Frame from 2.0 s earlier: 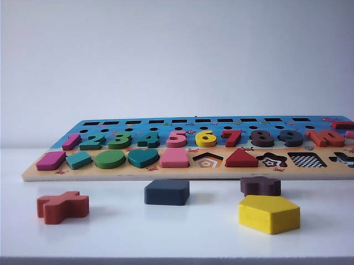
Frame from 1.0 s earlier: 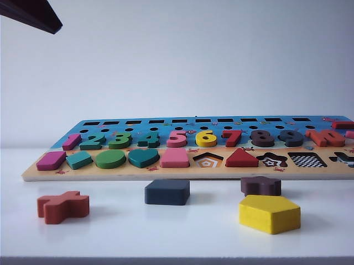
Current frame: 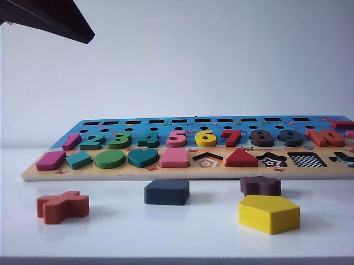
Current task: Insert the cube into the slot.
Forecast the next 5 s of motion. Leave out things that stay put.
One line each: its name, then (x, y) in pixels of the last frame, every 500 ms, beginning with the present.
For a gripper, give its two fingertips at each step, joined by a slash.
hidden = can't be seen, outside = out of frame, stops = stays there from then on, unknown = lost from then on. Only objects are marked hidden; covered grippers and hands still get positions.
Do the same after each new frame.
robot's left gripper: (97, 44)/(97, 44) (97, 44)/(97, 44) (97, 44)/(97, 44) (96, 44)/(96, 44) (93, 47)/(93, 47) (93, 48)/(93, 48) (93, 48)/(93, 48) (93, 48)/(93, 48) (91, 49)/(91, 49) (92, 43)/(92, 43) (91, 40)/(91, 40)
robot's right gripper: outside (217, 87)/(222, 95) (175, 123)/(183, 123) (163, 168)/(177, 154) (153, 174)/(173, 158) (150, 170)/(172, 154) (151, 196)/(173, 174) (154, 208)/(172, 187) (153, 205)/(170, 187) stops

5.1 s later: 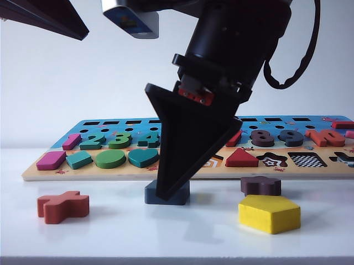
dark blue square block: (167, 192) (167, 192) (167, 192) (167, 192) (166, 192) (190, 91) hidden hidden (331, 41) (324, 101) (313, 133)
robot's left gripper: (91, 40)/(91, 40) (91, 40)/(91, 40) (91, 40)/(91, 40) (91, 40)/(91, 40) (91, 40)/(91, 40) (91, 40)/(91, 40) (100, 28)/(100, 28) (105, 20)/(105, 20) (112, 14)/(112, 14) (127, 23)/(127, 23) (138, 25)/(138, 25)
robot's right gripper: (155, 204)/(171, 186) (155, 203)/(170, 187) (155, 204)/(170, 188) (156, 208)/(170, 192) (157, 208)/(167, 195) (180, 98)/(194, 97) outside outside (317, 56)/(347, 59) (310, 96)/(338, 102) (290, 134)/(316, 137)

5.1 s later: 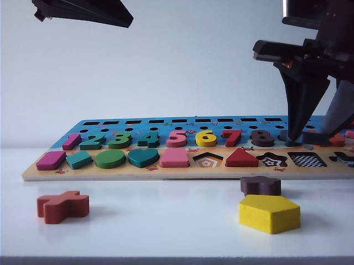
dark blue square block: (311, 137) (310, 141) (310, 142) (308, 146) (304, 152) (306, 152) (311, 154) (312, 154) (310, 154) (307, 155) (307, 156)
robot's right gripper: (291, 139)/(317, 142) (293, 144)/(318, 145) (293, 145)/(319, 147) (291, 154)/(317, 155) (287, 155)/(313, 156) (289, 155)/(315, 156) (295, 157)/(322, 158) (294, 158)/(321, 159) (292, 156)/(319, 158) (285, 154)/(317, 156) (287, 152)/(319, 154)

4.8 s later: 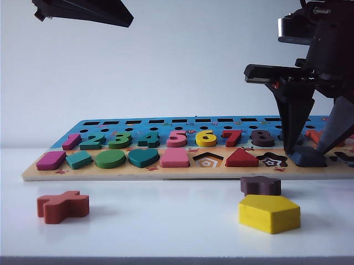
robot's right gripper: (285, 154)/(317, 156) (289, 143)/(320, 144) (280, 141)/(309, 144) (288, 134)/(289, 135) (281, 136)/(282, 137) (287, 147)/(288, 147) (289, 148)/(290, 148) (291, 148)/(292, 148) (294, 148)/(295, 148) (297, 150)/(298, 150) (290, 159)/(291, 159)

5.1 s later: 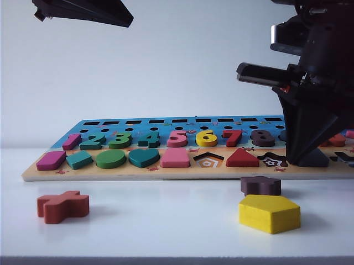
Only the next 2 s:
robot's left gripper: (138, 26)/(138, 26) (138, 26)/(138, 26) (138, 26)/(138, 26) (130, 13)/(130, 13) (99, 3)/(99, 3)
robot's right gripper: (289, 163)/(290, 164) (280, 146)/(281, 147) (290, 44)/(291, 45) outside outside

